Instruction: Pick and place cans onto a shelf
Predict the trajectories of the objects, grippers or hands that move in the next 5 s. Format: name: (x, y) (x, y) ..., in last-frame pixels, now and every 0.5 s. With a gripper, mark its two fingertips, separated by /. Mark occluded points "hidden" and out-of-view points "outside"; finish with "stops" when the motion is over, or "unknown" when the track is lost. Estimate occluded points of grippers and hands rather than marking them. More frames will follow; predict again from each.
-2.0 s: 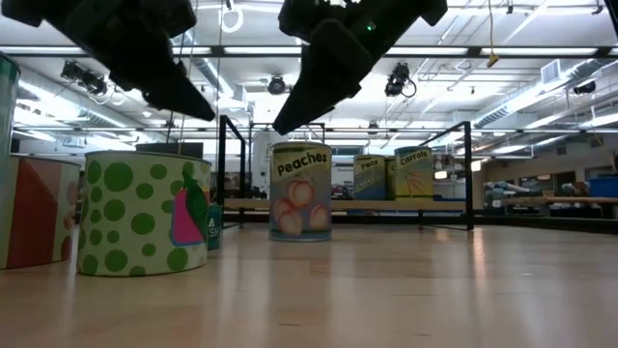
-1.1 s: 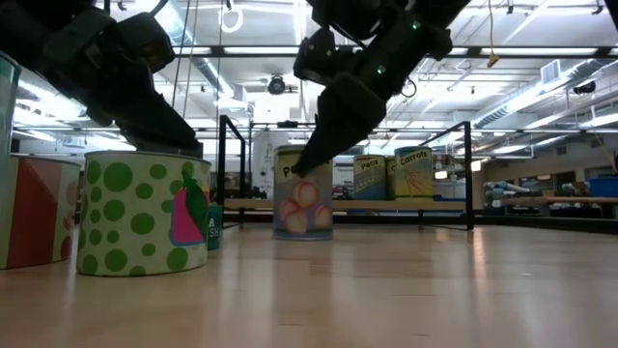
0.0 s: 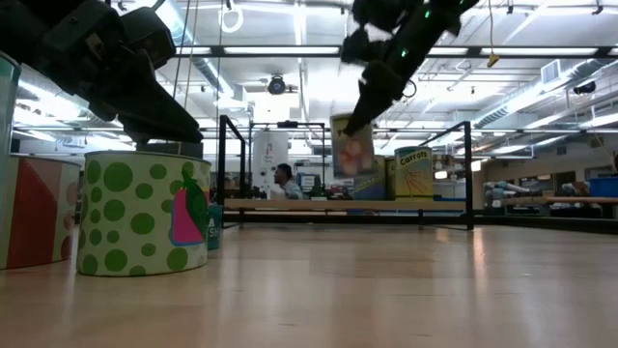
peaches can: (352, 145) (364, 170) (369, 173) (370, 173) (370, 173) (370, 173) (372, 173) stops
robot's left gripper: (200, 140)/(195, 129) (199, 140)/(195, 129) (199, 140)/(195, 129) (200, 140)/(195, 129) (204, 135)/(201, 124) (204, 135)/(201, 125) (204, 135)/(201, 125) (204, 136)/(200, 125) (176, 132)/(156, 116) (91, 79)/(46, 40) (58, 92)/(6, 57)
robot's right gripper: (347, 134)/(349, 133) (355, 159)/(361, 156) (361, 163)/(369, 157) (370, 145)/(378, 137) (341, 130)/(356, 125) (345, 144)/(363, 136) (355, 150)/(372, 140) (353, 144)/(370, 134) (332, 121)/(344, 116) (310, 82)/(317, 95) (245, 99)/(254, 115)

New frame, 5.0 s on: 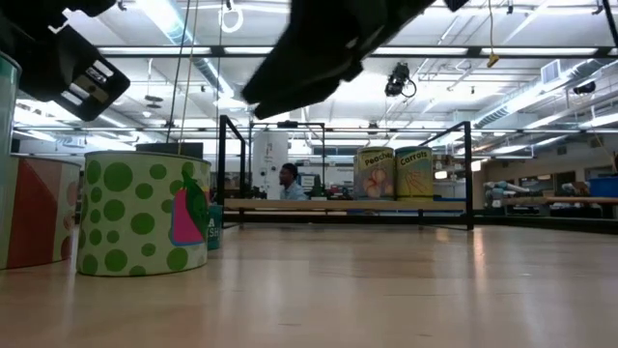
green polka-dot pear can: (144, 214) (144, 211) (144, 207) (145, 210) (147, 212) (150, 208) (223, 150) (301, 134) (323, 158) (328, 173) (336, 182)
robot's left gripper: (58, 92)/(6, 57) (55, 112)/(6, 84) (64, 120)/(19, 95) (66, 119)/(23, 94) (75, 119)/(34, 96) stops
robot's right gripper: (245, 99)/(254, 115) (151, 87)/(156, 112) (135, 168)/(135, 158) (144, 170)/(141, 154) (141, 169)/(146, 162) (138, 191)/(143, 181) (221, 134)/(218, 129) (301, 113)/(302, 109) (321, 170)/(330, 164) (321, 181)/(332, 174) (322, 170)/(332, 157)

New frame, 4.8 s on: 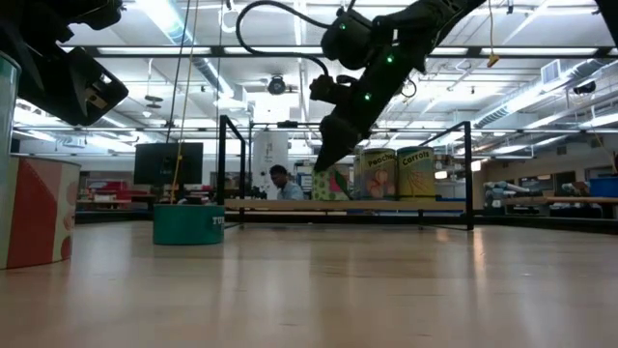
green polka-dot pear can: (331, 182) (341, 183) stops
red and white tomato can: (23, 212) (23, 212) (23, 212) (23, 212) (23, 212) (23, 212) (23, 212) (23, 212) (176, 213) (291, 214) (300, 214)
robot's left gripper: (76, 120)/(36, 96) (76, 120)/(36, 96) (77, 120)/(37, 97) (82, 120)/(44, 98) (82, 120)/(44, 98) (82, 121)/(44, 99) (12, 121)/outside outside (151, 230)/(125, 230) (241, 205)/(229, 200) (210, 157)/(193, 146)
robot's right gripper: (316, 172)/(327, 161) (328, 168)/(335, 151) (335, 169)/(330, 145) (340, 184)/(340, 157) (345, 179)/(346, 151) (332, 169)/(336, 141) (295, 137)/(292, 116) (296, 134)/(295, 112) (313, 140)/(312, 120) (328, 109)/(319, 111) (293, 120)/(278, 132)

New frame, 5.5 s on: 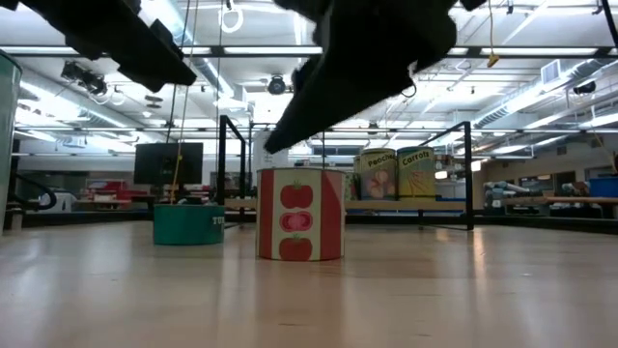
red and white tomato can: (300, 214) (312, 178) (323, 143) (334, 122) (342, 159) (346, 182) stops
robot's left gripper: (191, 81)/(174, 65) (185, 85)/(167, 69) (184, 87)/(167, 72) (184, 90)/(166, 74) (183, 93)/(165, 79) stops
robot's right gripper: (283, 146)/(270, 150) (308, 217)/(289, 201) (311, 161)/(309, 152) (331, 138)/(340, 130) (338, 184)/(354, 175) (340, 182)/(354, 168) (340, 182)/(351, 167) (340, 183)/(353, 164) (339, 171)/(341, 146) (356, 182)/(357, 155) (351, 176)/(354, 147)

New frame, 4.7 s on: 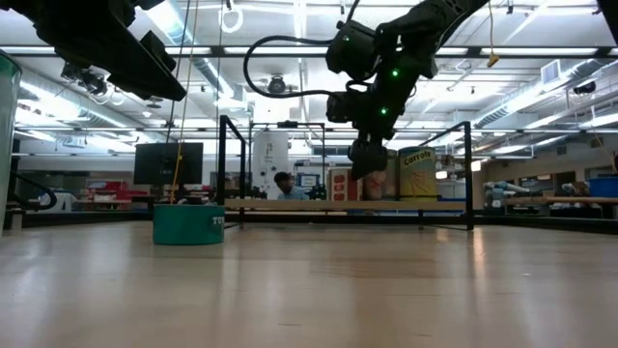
robot's left gripper: (181, 96)/(164, 82) (181, 97)/(164, 83) (176, 106)/(159, 93) stops
robot's right gripper: (353, 180)/(357, 153) (352, 162)/(353, 131) (420, 161)/(407, 128) (429, 163)/(419, 132) (430, 162)/(421, 131) (387, 140)/(389, 122) (361, 126)/(383, 126) (352, 141)/(375, 145) (356, 161)/(380, 164) (363, 163)/(386, 164) (374, 163)/(398, 164)

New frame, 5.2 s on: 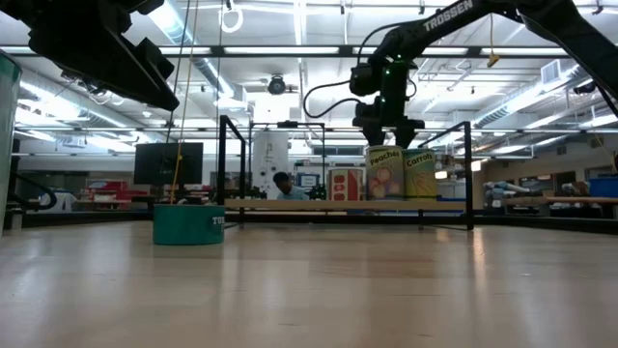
robot's left gripper: (174, 107)/(155, 95) (174, 107)/(155, 95) (174, 107)/(155, 95) (174, 107)/(155, 95) (174, 107)/(155, 95) (171, 107)/(152, 94) (146, 131)/(123, 119) (67, 115)/(15, 89) outside outside outside
robot's right gripper: (375, 162)/(397, 161) (393, 148)/(405, 135) (405, 160)/(415, 148) (408, 165)/(417, 153) (409, 163)/(417, 150) (383, 139)/(393, 125) (305, 93)/(313, 91) (273, 98)/(277, 98) (281, 140)/(283, 131) (285, 165)/(281, 148) (280, 159)/(274, 141)

